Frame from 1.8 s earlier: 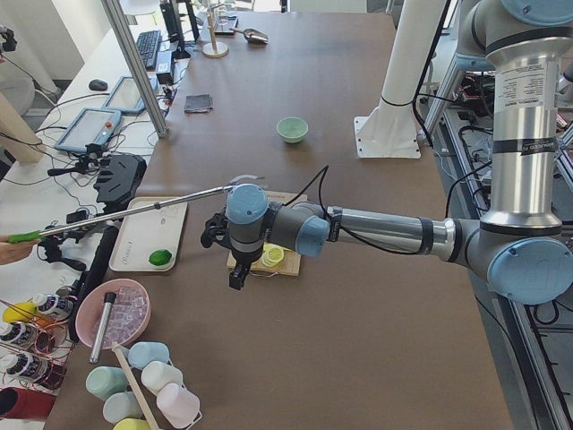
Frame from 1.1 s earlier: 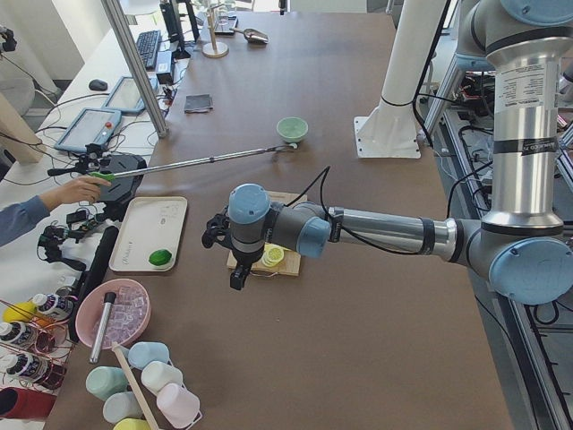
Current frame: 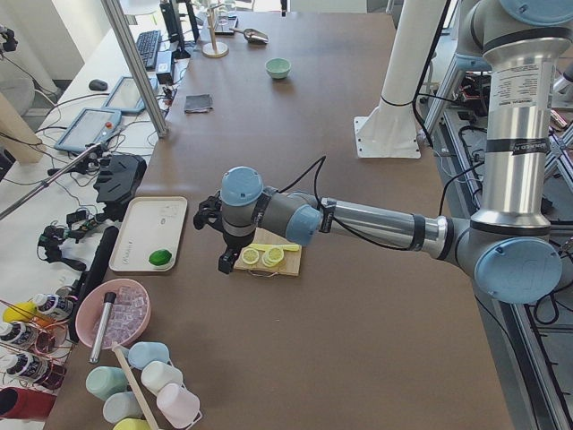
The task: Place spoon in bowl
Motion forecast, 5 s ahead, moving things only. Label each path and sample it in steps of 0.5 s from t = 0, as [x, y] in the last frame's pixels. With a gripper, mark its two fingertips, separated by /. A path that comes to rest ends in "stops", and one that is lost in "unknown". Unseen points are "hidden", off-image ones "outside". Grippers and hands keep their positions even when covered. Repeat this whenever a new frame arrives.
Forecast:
green bowl: [278, 68] [278, 68] [278, 68] [278, 68] [278, 68] [278, 68] [277, 68] [274, 73] [272, 79] [279, 94] [284, 107]
reacher stick with green handle: [47, 184] [48, 188] [49, 191] stops
left gripper: [221, 271]/[227, 273] [223, 269]/[229, 272] [224, 268]/[230, 270] [226, 267]/[232, 269] [231, 249]/[238, 251] [237, 231]/[243, 233] [243, 214]/[249, 215] [251, 214]/[257, 215] [258, 214]/[264, 215] [259, 211]/[265, 212] [263, 203]/[268, 204]
right gripper: [281, 15]/[284, 15] [283, 16]/[286, 16] [285, 16]/[287, 16] [286, 17]/[289, 17] [283, 31]/[286, 31] [280, 45]/[283, 45] [277, 58]/[279, 58] [274, 65]/[277, 65] [273, 73]/[276, 73] [280, 88]/[282, 88] [284, 98]/[287, 98]

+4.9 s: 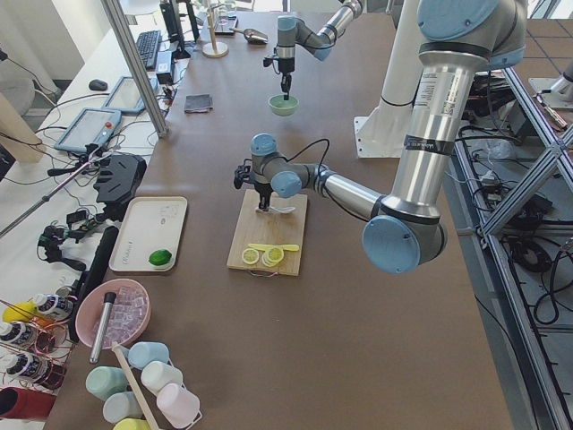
green bowl: [284, 106] [286, 113] [288, 120] [290, 126] stops
white spoon: [277, 210] hidden hidden hidden [299, 126] hidden hidden hidden [299, 126] stops
left gripper: [261, 210]/[266, 211] [270, 178]/[275, 179] [279, 147]/[284, 148] [288, 116]/[294, 117] [286, 121]/[291, 122] [260, 148]/[266, 149] [252, 190]/[258, 191] [247, 234]/[253, 235] [242, 278]/[249, 280] [239, 285]/[246, 287] [237, 284]/[244, 287]
right gripper: [285, 99]/[287, 99] [284, 94]/[287, 94] [282, 88]/[286, 88] [281, 82]/[285, 82] [280, 70]/[284, 70] [279, 61]/[282, 61] [279, 48]/[282, 48] [280, 34]/[283, 34] [281, 21]/[284, 21] stops

